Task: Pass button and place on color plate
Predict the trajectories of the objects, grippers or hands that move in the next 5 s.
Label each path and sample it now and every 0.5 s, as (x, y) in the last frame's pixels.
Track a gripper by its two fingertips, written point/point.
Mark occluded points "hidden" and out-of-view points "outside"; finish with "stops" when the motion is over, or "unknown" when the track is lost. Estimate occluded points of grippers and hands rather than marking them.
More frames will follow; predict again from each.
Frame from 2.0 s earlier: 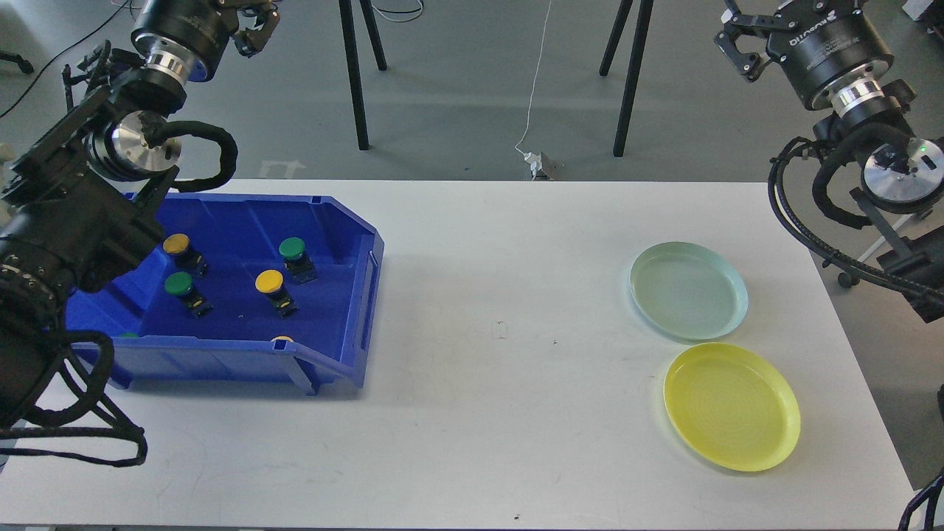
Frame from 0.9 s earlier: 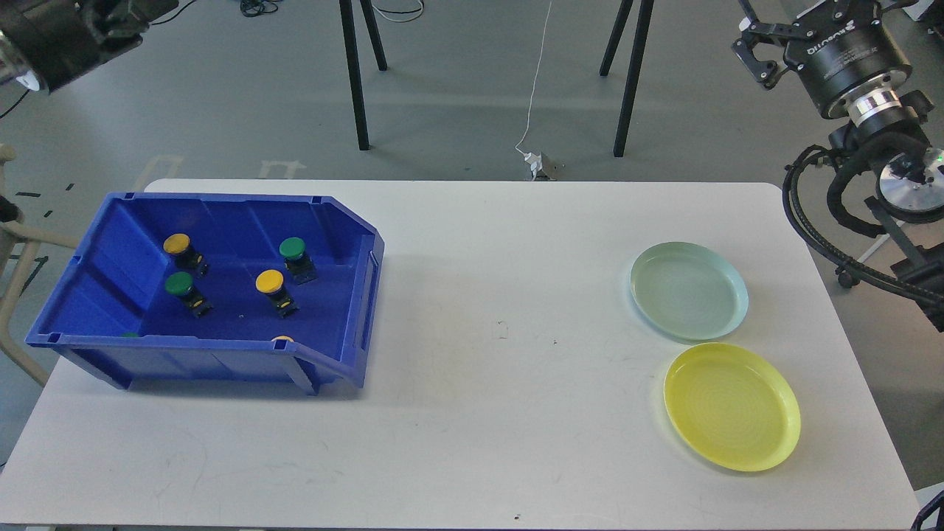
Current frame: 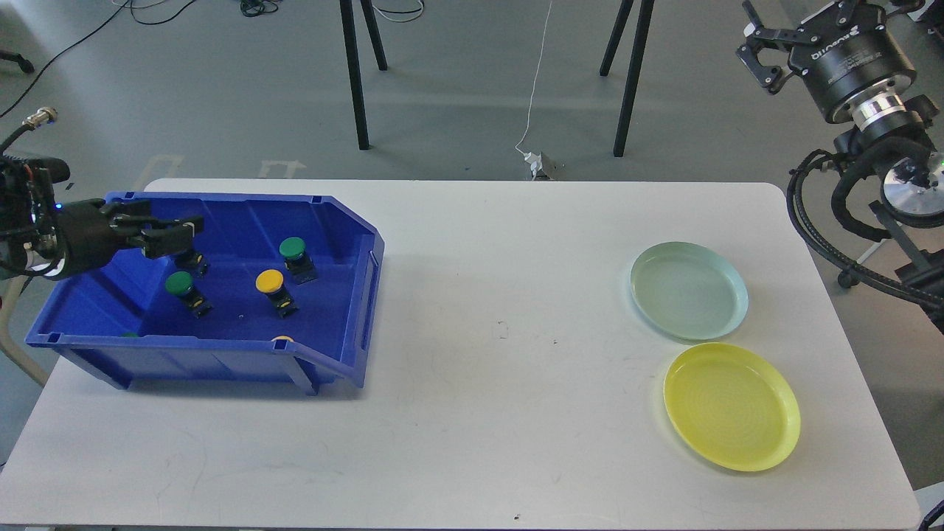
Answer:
green push button: (186, 294) (186, 294) (186, 294) (187, 294) (192, 294) (195, 286) (159, 246) (225, 170) (374, 97) (509, 47) (523, 64)
robot's left gripper: (196, 229)/(147, 219) (206, 280)/(159, 268) (202, 287)/(153, 275) (198, 294)/(163, 284) (194, 292)/(170, 285) (190, 283)/(171, 277) (150, 243)/(131, 236) (175, 103)/(157, 97) outside/(411, 3) (489, 38)/(478, 48) (499, 56)/(488, 65)
robot's right gripper: outside outside/(748, 1) outside/(743, 4) outside/(742, 4) outside/(744, 3) outside/(745, 3) outside outside outside/(732, 16) (618, 42)/(576, 110) (560, 37)/(522, 103)

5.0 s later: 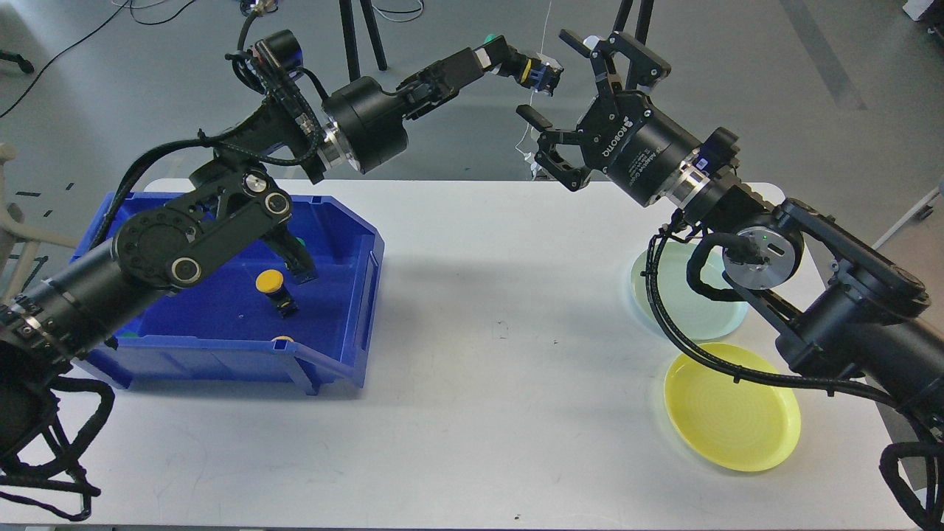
green push button: (524, 65) (527, 71) (529, 71) (587, 112) (731, 223) (722, 246) (712, 269) (704, 286) stops
robot's left gripper: (499, 57)/(488, 66) (502, 61)/(491, 69) (505, 59)/(481, 79) (481, 11)/(464, 51) outside/(383, 13) outside/(384, 25) outside/(379, 30) outside/(378, 13) (408, 35)/(385, 64) (347, 239)/(312, 204) (260, 286)/(225, 259)
robot's right gripper: (558, 36)/(521, 101) (533, 60)/(526, 74) (532, 64)/(528, 72) (615, 51)/(610, 59) (741, 217)/(738, 224) (728, 270)/(723, 287) (731, 257)/(719, 294) (860, 101)/(808, 159) outside/(899, 17) outside/(863, 25) outside/(830, 41)

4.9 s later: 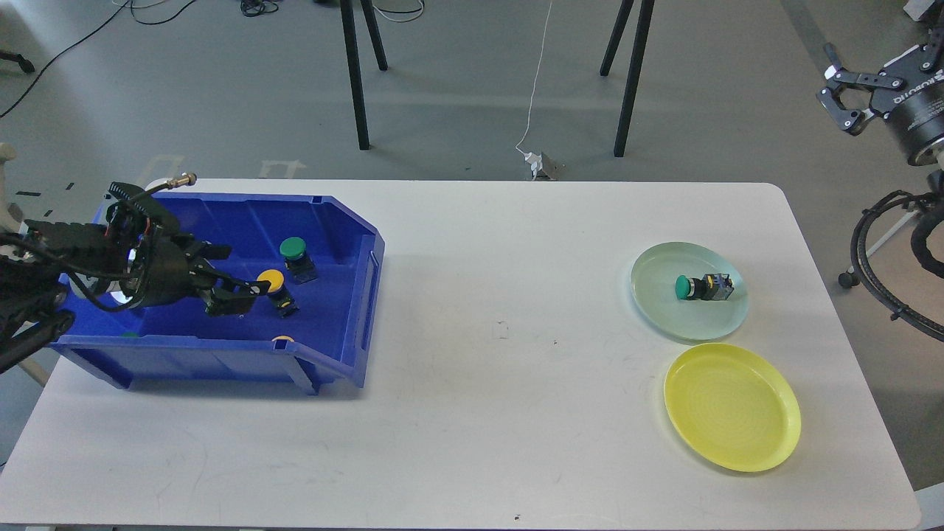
yellow push button: (274, 292) (274, 292) (274, 292) (273, 291) (264, 268) (235, 210) (394, 108) (506, 71) (525, 96) (522, 106) (519, 111)
robot's left gripper: (261, 284)/(226, 256) (277, 288)/(243, 262) (283, 287)/(256, 268) (273, 291)/(258, 281) (280, 285)/(266, 275) (230, 207)/(214, 195) (386, 69)/(371, 61) (494, 74)/(481, 73) (509, 94)/(497, 93) stops
robot's right gripper: outside/(833, 39) outside/(828, 42) outside/(827, 49) outside/(825, 50) outside/(825, 49) outside/(830, 44) outside/(832, 37) (705, 50)/(652, 115) (578, 73)/(541, 137) (532, 88)/(516, 124) (521, 106)/(515, 119)

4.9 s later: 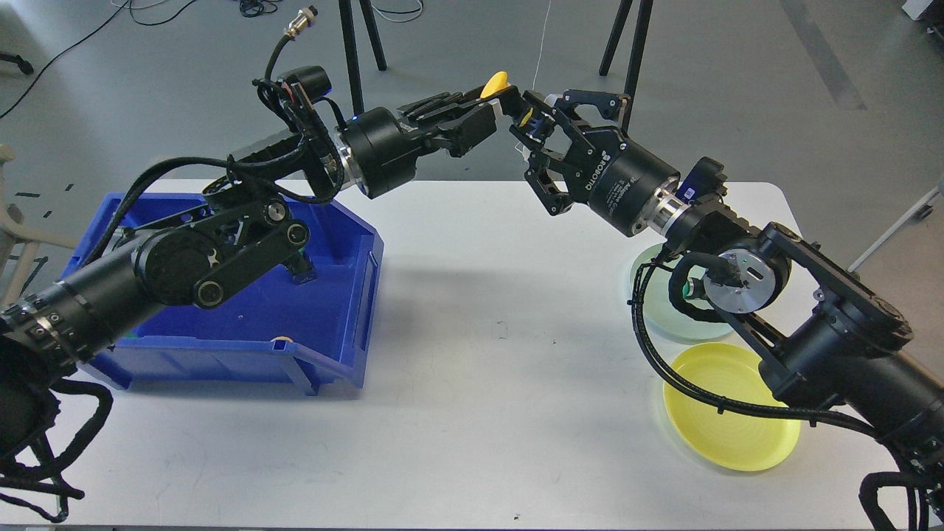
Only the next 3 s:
yellow push button: (518, 111) (528, 114) (653, 223) (734, 331) (740, 395) (721, 389) (711, 370)
robot's left gripper: (509, 97)/(497, 96) (514, 94)/(479, 91) outside/(429, 27) outside/(376, 10) outside/(359, 0) outside outside
robot's right gripper: (521, 104)/(515, 119) (527, 103)/(522, 116) (656, 137)/(651, 149) (751, 333)/(750, 343) (747, 381)/(746, 402) (752, 366)/(746, 422) (888, 97)/(824, 163)

